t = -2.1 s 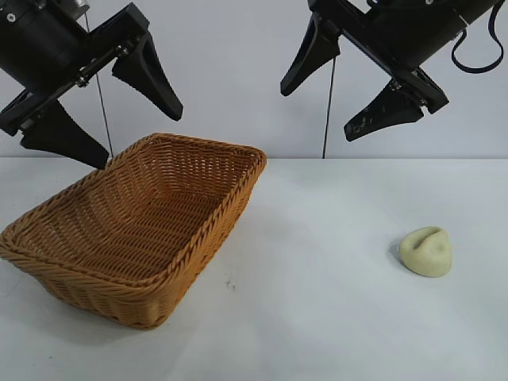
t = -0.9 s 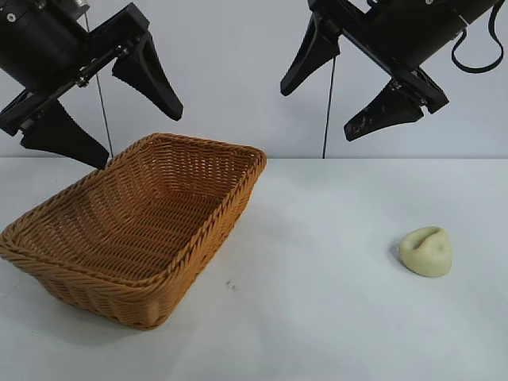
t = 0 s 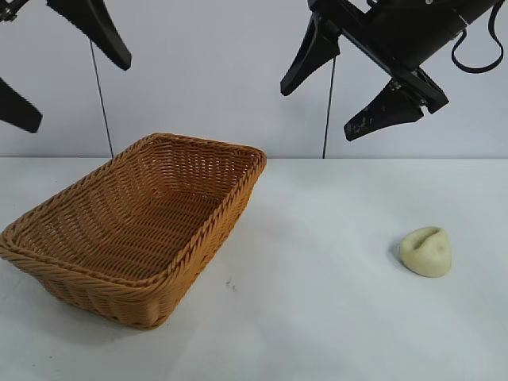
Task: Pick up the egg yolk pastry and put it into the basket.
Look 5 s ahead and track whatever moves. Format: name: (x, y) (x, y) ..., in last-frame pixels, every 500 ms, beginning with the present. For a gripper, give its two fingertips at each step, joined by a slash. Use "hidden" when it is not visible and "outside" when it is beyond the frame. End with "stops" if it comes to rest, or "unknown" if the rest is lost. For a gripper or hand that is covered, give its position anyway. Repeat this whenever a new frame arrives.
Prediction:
brown wicker basket: (136, 228) (136, 228) (136, 228) (136, 228) (136, 228) (136, 228) (144, 214) (159, 189) (173, 164) (205, 199) (222, 236)
robot's left gripper: (57, 111)/(116, 70) outside/(52, 149) outside/(34, 164) (13, 258)/(77, 202) (34, 285)/(87, 229) (58, 315)/(102, 253) (66, 336)/(106, 282) (81, 310)/(87, 303) (63, 209)/(71, 204) (97, 217)/(105, 214) (118, 245)/(125, 243)

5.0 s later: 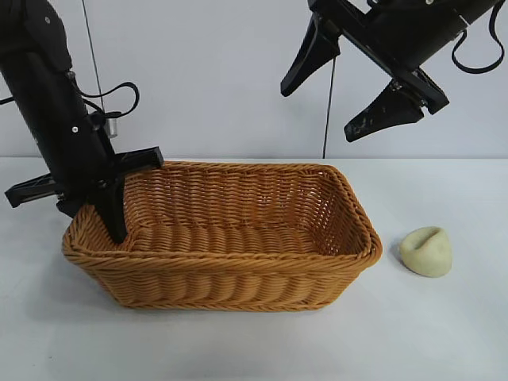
robot's left gripper: (118, 245)/(125, 243) (109, 255)/(141, 245) (97, 246)/(150, 232) (77, 138)/(129, 132) outside/(51, 119) outside outside outside stops
robot's right gripper: (304, 112)/(345, 139) (304, 112)/(345, 139) (304, 112)/(345, 139) (303, 114)/(345, 141) (303, 114)/(345, 141) (304, 114)/(345, 141) (304, 115)/(346, 142) (304, 115)/(346, 142) (304, 115)/(346, 142) (307, 120)/(349, 146) (350, 150)/(399, 164)

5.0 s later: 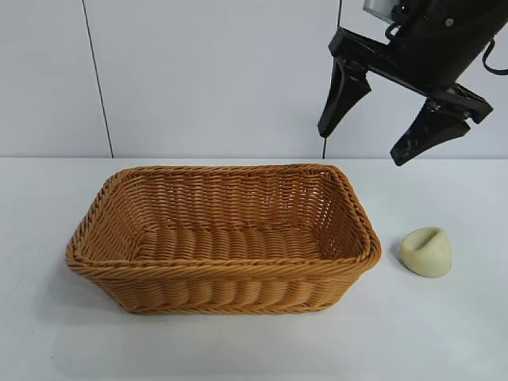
pale yellow egg yolk pastry: (425, 252) (425, 252) (425, 252) (433, 205) (440, 159) (386, 158) (310, 199) (244, 237) (242, 243) stops
robot's right gripper: (343, 146)/(391, 162) (454, 164)/outside (437, 240)/(489, 248) (435, 267)/(457, 272) (449, 179)/(449, 179) (366, 155)/(366, 155) (264, 166)/(264, 166) (255, 247)/(255, 247) (233, 244)/(273, 244) (260, 131)/(306, 125) (366, 98)/(414, 92)

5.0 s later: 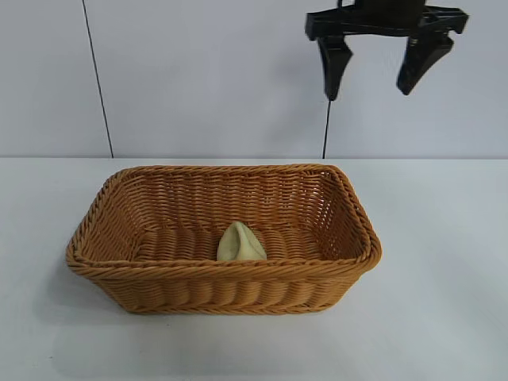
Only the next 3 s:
robot's right gripper: (355, 99)/(402, 93) (476, 99)/outside (455, 99)/(504, 100) outside outside outside outside

